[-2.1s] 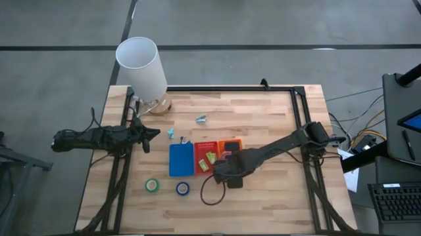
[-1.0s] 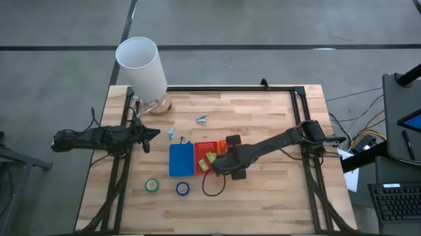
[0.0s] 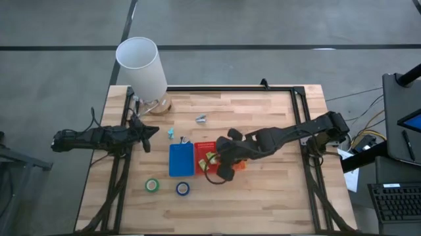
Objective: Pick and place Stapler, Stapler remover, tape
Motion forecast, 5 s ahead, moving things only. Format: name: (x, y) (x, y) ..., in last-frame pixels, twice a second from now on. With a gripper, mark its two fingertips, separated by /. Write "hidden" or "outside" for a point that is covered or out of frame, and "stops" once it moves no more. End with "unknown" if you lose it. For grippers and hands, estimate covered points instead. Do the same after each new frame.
blue tape roll: (183, 189) (183, 189) (183, 189) (183, 189) (183, 189) (183, 189) (183, 190) (183, 191) (192, 174) (197, 156) (197, 146)
robot's left gripper: (159, 129)/(159, 129) (161, 129)/(162, 129) (163, 135)/(163, 135) (162, 160)/(162, 160) (162, 188)/(164, 189) (172, 192)/(179, 194) (176, 190)/(183, 192) (178, 190)/(179, 191) (190, 184)/(191, 184) (191, 151)/(192, 151) (189, 140)/(191, 141)
robot's right gripper: (216, 158)/(217, 154) (216, 160)/(216, 159) (217, 158)/(217, 158) (223, 158)/(223, 158) (223, 157)/(223, 157) (223, 158)/(223, 158) (223, 160)/(223, 160) (223, 160)/(223, 160) (217, 161)/(217, 161) (208, 151)/(208, 151) (200, 151)/(205, 143)

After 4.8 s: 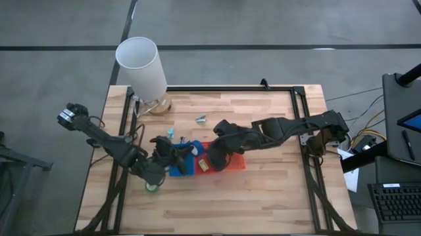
blue tape roll: (196, 148) (197, 144) (209, 147) (220, 150) hidden hidden hidden hidden hidden hidden (232, 159)
robot's left gripper: (189, 143)/(190, 144) (190, 138)/(191, 140) (189, 138)/(191, 139) (188, 139)/(190, 143) (186, 138)/(188, 141) (186, 138)/(188, 141) (186, 138)/(188, 141) (186, 138)/(188, 141) (183, 153)/(185, 156) (150, 179)/(152, 182) (146, 182)/(151, 187)
robot's right gripper: (206, 151)/(210, 146) (198, 147)/(205, 139) (200, 143)/(203, 140) (215, 151)/(216, 146) (231, 161)/(230, 156) (234, 163)/(232, 158) (232, 162)/(230, 157) (233, 161)/(231, 155) (232, 157)/(230, 150) (218, 153)/(218, 147) (214, 154)/(214, 149)

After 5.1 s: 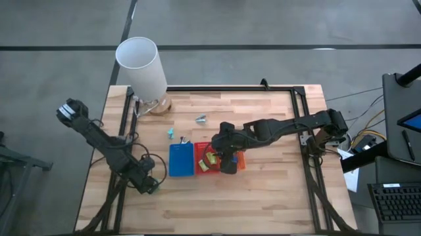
green tape roll: (152, 186) (152, 186) (159, 187) (172, 169) (180, 153) (184, 150) (188, 151) (205, 155) (222, 159) (232, 161) (232, 162)
robot's left gripper: (146, 181)/(151, 186) (148, 181)/(152, 185) (154, 190)/(155, 191) (170, 161)/(171, 162) (175, 147)/(177, 148) (179, 145)/(180, 146) (179, 145)/(181, 147) stops
robot's right gripper: (214, 155)/(214, 150) (213, 154)/(213, 150) (206, 156)/(206, 154) (194, 156)/(195, 154) (186, 153)/(192, 150) (182, 152)/(189, 150) (185, 153)/(187, 151) (212, 167)/(213, 163) (234, 165)/(233, 161) stops

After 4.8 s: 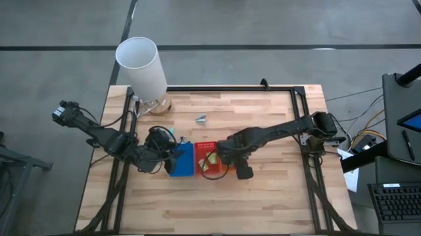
robot's left gripper: (179, 143)/(183, 149) (179, 143)/(183, 149) (179, 143)/(183, 149) (179, 143)/(183, 149) (178, 142)/(183, 148) (171, 140)/(176, 144) (165, 142)/(170, 146) (165, 135)/(170, 138) (167, 129)/(172, 132) stops
robot's right gripper: (236, 166)/(234, 161) (234, 165)/(232, 160) (234, 168)/(232, 163) (235, 169)/(233, 162) (229, 168)/(229, 160) (222, 166)/(223, 160) (221, 164)/(221, 164) (227, 157)/(227, 157) (247, 153)/(247, 153) (260, 152)/(260, 152) (267, 148)/(267, 148)

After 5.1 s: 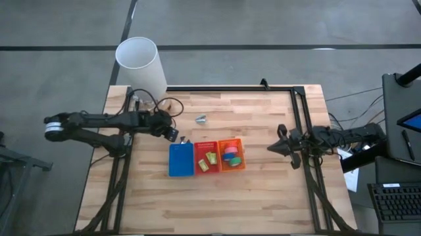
teal staple remover: hidden hidden hidden hidden hidden hidden (175, 129) (178, 150) (180, 155) (188, 161) (200, 160)
robot's left gripper: (169, 129)/(175, 131) (169, 130)/(175, 132) (170, 132)/(176, 133) (168, 131)/(173, 134) (168, 135)/(172, 138) (170, 135)/(172, 136) (175, 129)/(177, 130) (178, 153)/(179, 154) (180, 159)/(181, 161) (186, 162)/(187, 166) (182, 157)/(185, 162)

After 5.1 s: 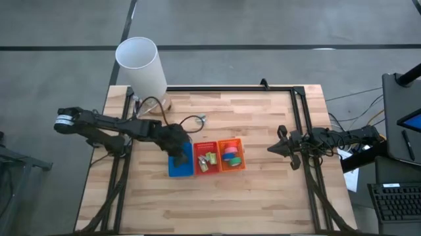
teal staple remover: (203, 159) (203, 159) (203, 159) hidden hidden (193, 156) (180, 155) hidden hidden hidden hidden
robot's left gripper: (189, 156)/(191, 161) (202, 158)/(200, 166) (205, 157)/(203, 164) (204, 160)/(203, 163) (205, 159)/(205, 159) (195, 156)/(195, 156) (178, 157)/(178, 158) (180, 157)/(180, 161) (187, 162)/(187, 166) (189, 175)/(189, 176) (189, 171)/(189, 172)

